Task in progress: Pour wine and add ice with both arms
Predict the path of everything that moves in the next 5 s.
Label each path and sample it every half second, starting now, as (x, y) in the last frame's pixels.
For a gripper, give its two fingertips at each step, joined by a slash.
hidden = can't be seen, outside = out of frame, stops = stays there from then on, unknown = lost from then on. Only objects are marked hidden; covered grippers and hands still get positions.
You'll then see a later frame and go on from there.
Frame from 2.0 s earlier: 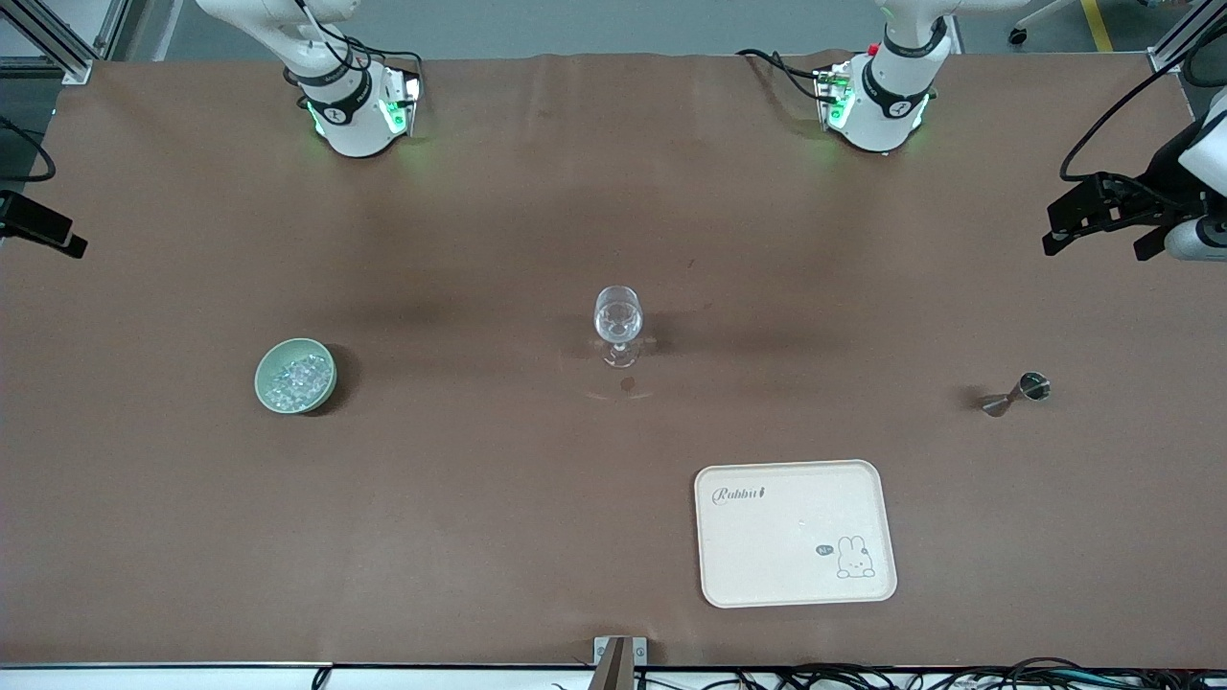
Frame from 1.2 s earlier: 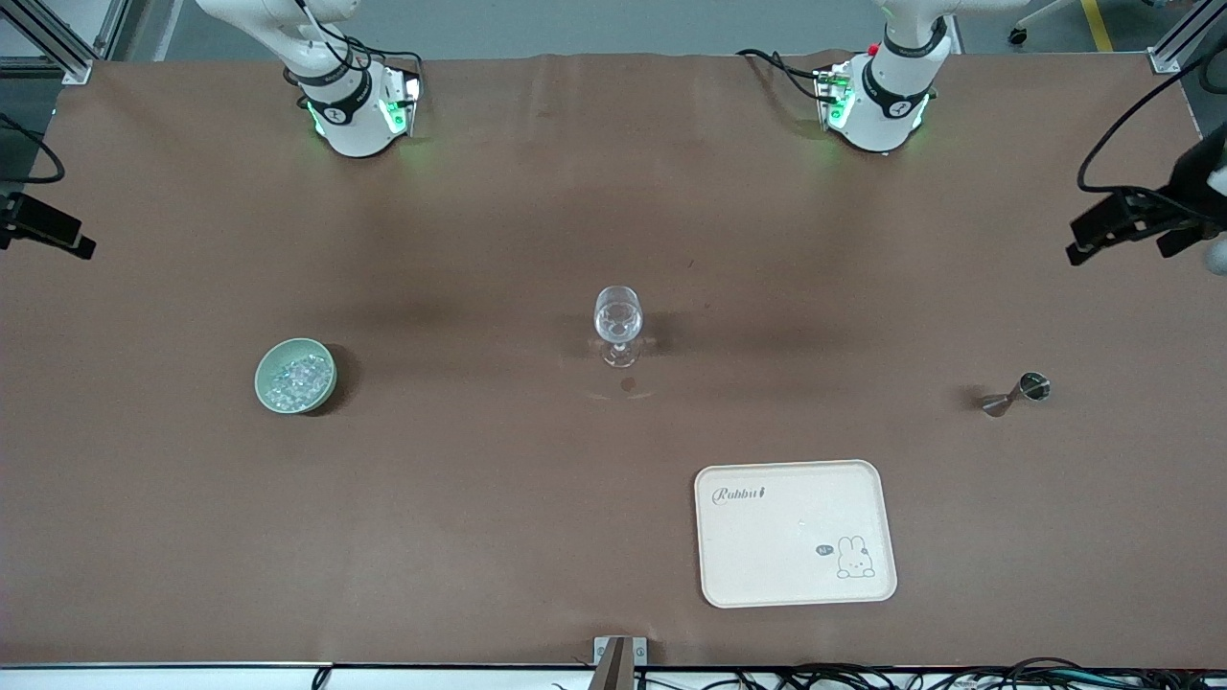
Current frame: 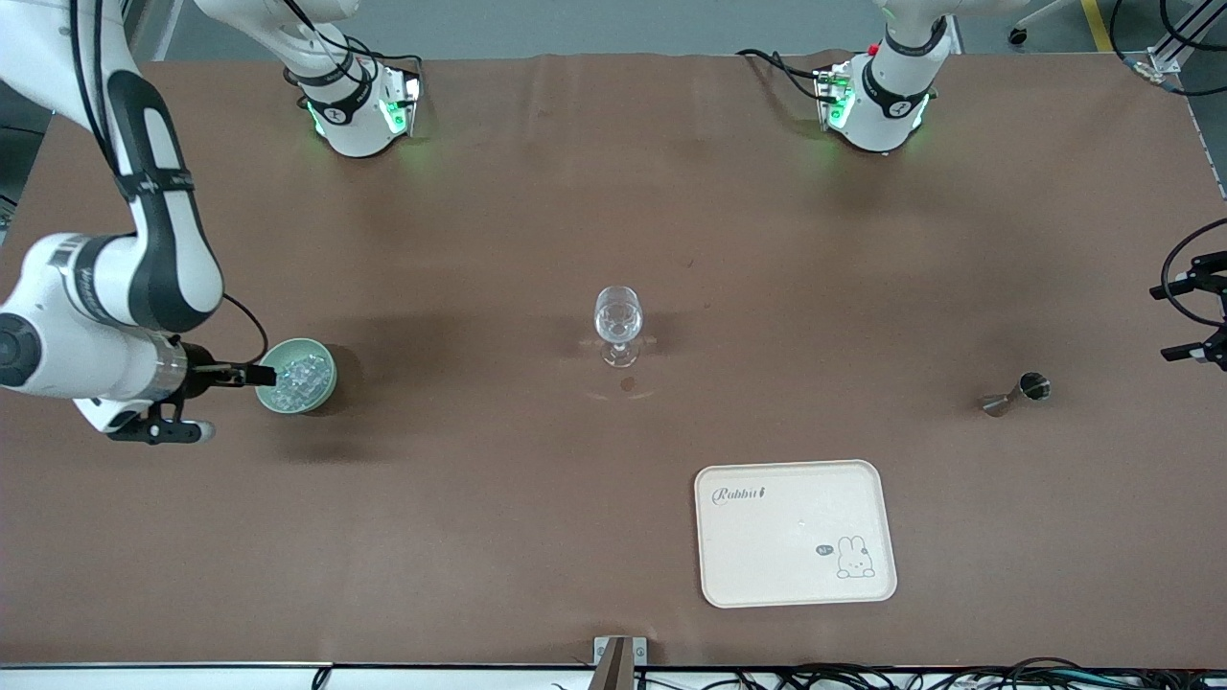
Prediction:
metal jigger: (1016, 395) (1016, 395) (1016, 395) (1016, 395) (1016, 395) (1016, 395) (1016, 395) (1016, 395) (1014, 395) (1016, 393) (1039, 366)
clear ice cube: (301, 372) (301, 372) (301, 372) (301, 372) (301, 372) (299, 372) (272, 366) (163, 343) (78, 270) (97, 248) (96, 228)
robot's left gripper: (1161, 355)/(1152, 298) (1122, 386)/(1107, 331) (1101, 392)/(1085, 341) (1081, 400)/(1064, 351) (1052, 409)/(1032, 362) (1030, 417)/(1011, 375) (1027, 414)/(1012, 384) (1020, 414)/(1006, 387) (1011, 409)/(1003, 394) (1016, 404)/(1010, 392) (1035, 380)/(1029, 367)
robot's right gripper: (216, 377)/(270, 378) (257, 377)/(306, 377) (275, 372)/(315, 373) (282, 367)/(314, 367) (289, 366)/(313, 366) (296, 366)/(308, 366) (276, 365)/(288, 365) (164, 337)/(178, 338) (85, 263)/(102, 265) (106, 238)/(123, 240) (104, 220)/(123, 221)

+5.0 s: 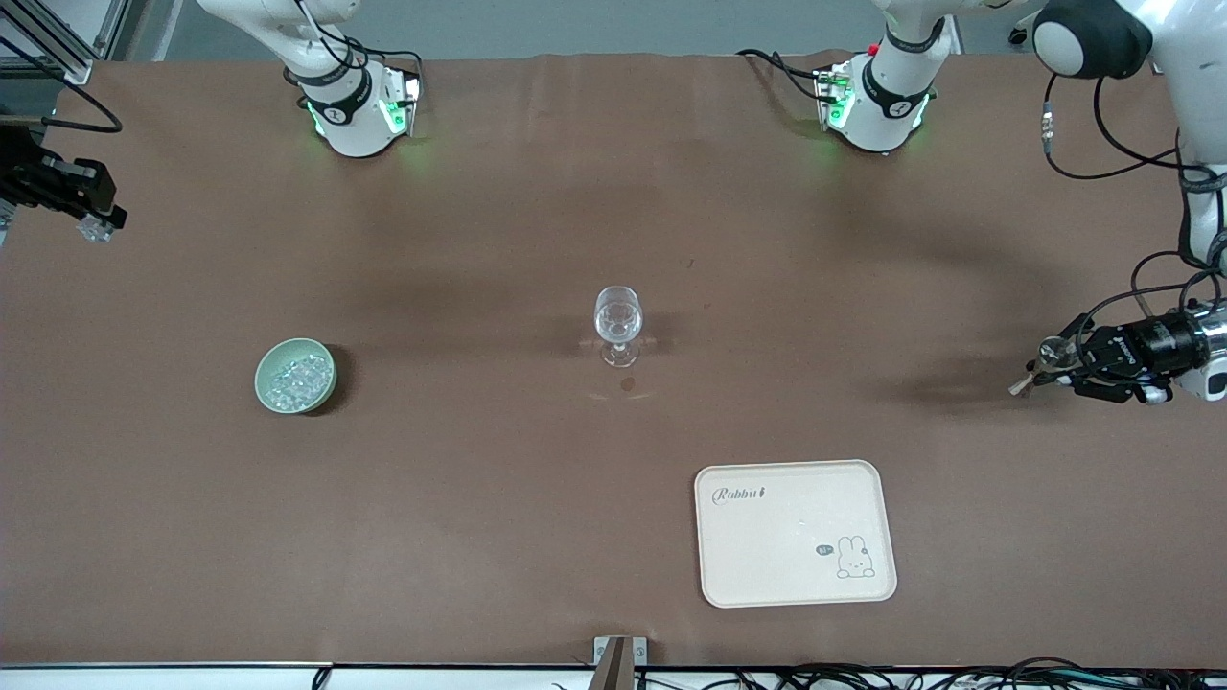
metal jigger: (1039, 366) (987, 343) (935, 321) (837, 315) (745, 316) (684, 315) (662, 313) (653, 308) (647, 308) (641, 307) (637, 306)
robot's left gripper: (1035, 379)/(1029, 367) (1046, 324)/(1042, 310) (959, 310)/(959, 295) (821, 334)/(823, 318) (715, 332)/(716, 318) (674, 332)/(675, 319) (672, 330)/(674, 317) (658, 325)/(660, 312) stops

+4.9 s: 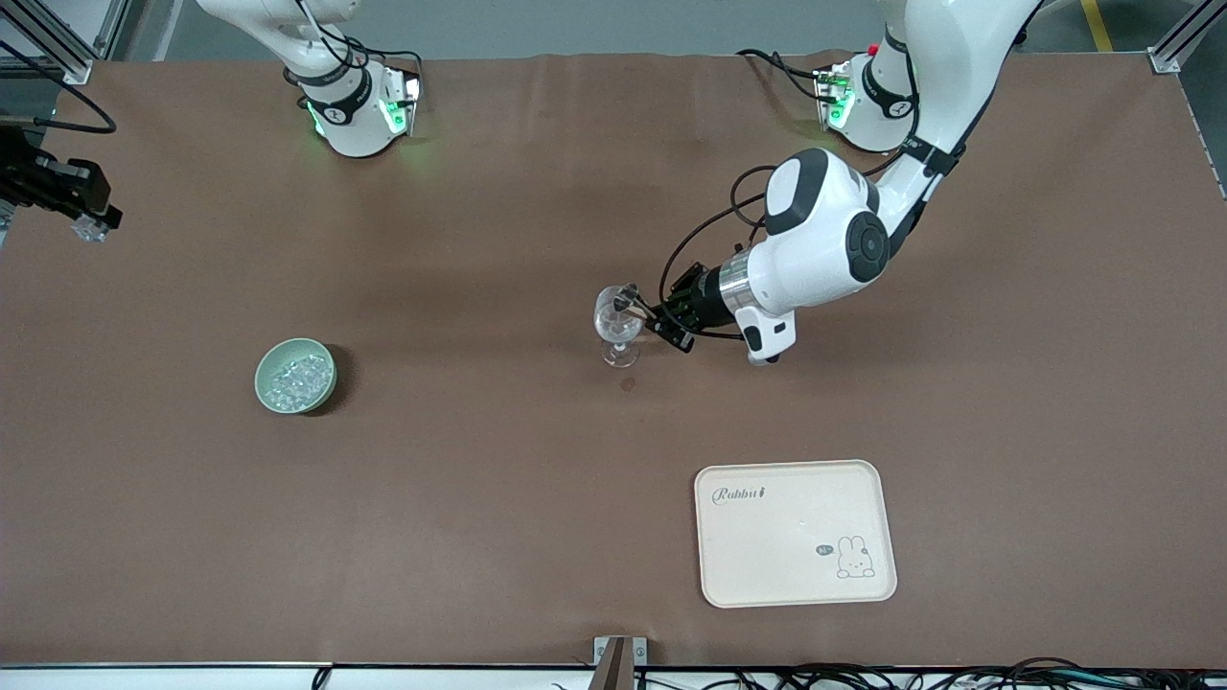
metal jigger: (638, 307) (628, 299) (689, 312) (774, 382) (835, 443) (822, 477) (810, 487) (817, 494) (820, 500) (822, 505) (829, 506)
clear ice cube: (88, 228) (89, 228) (112, 230) (314, 257) (488, 279) (580, 285) (619, 295) (619, 307) (619, 311) stops
robot's left gripper: (651, 324)/(655, 313) (638, 315)/(642, 304) (699, 334)/(701, 321) (803, 402)/(800, 387) (836, 469)/(830, 454) (819, 501)/(814, 487) (802, 496)/(798, 483) (816, 506)/(811, 493) (816, 506)/(812, 494) (818, 512)/(813, 500) (830, 518)/(822, 503)
robot's right gripper: (98, 220)/(117, 221) (99, 220)/(117, 221) (117, 220)/(136, 221) (301, 255)/(318, 256) (496, 271)/(511, 274) (589, 267)/(602, 270) (628, 261)/(641, 264) (620, 285)/(633, 289) (619, 288)/(632, 292) (615, 288)/(635, 294) (586, 287)/(643, 303)

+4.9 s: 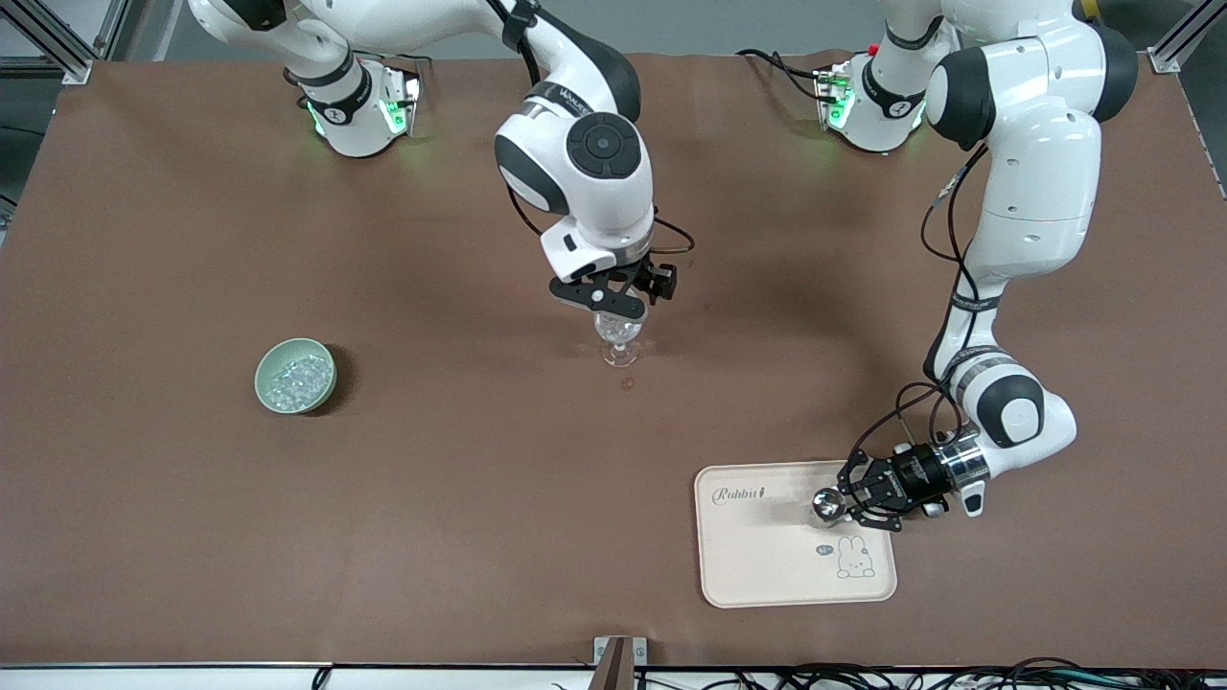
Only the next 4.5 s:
robot's left gripper: (825, 515)/(820, 503) (841, 524)/(823, 488) (873, 517)/(852, 465) (944, 511)/(935, 459) (1078, 548)/(1059, 490) (1137, 459)/(1170, 422) (1149, 351)/outside (1081, 264)/(1167, 271) (1014, 237)/(1099, 240) (1028, 235)/(1112, 238)
robot's right gripper: (602, 284)/(650, 298) (460, 300)/(524, 323) (250, 280)/(323, 308) (118, 241)/(195, 263) (5, 244)/(82, 264) (12, 257)/(86, 276) (18, 258)/(93, 276) (22, 264)/(97, 282) (27, 255)/(101, 273) (29, 256)/(103, 273)

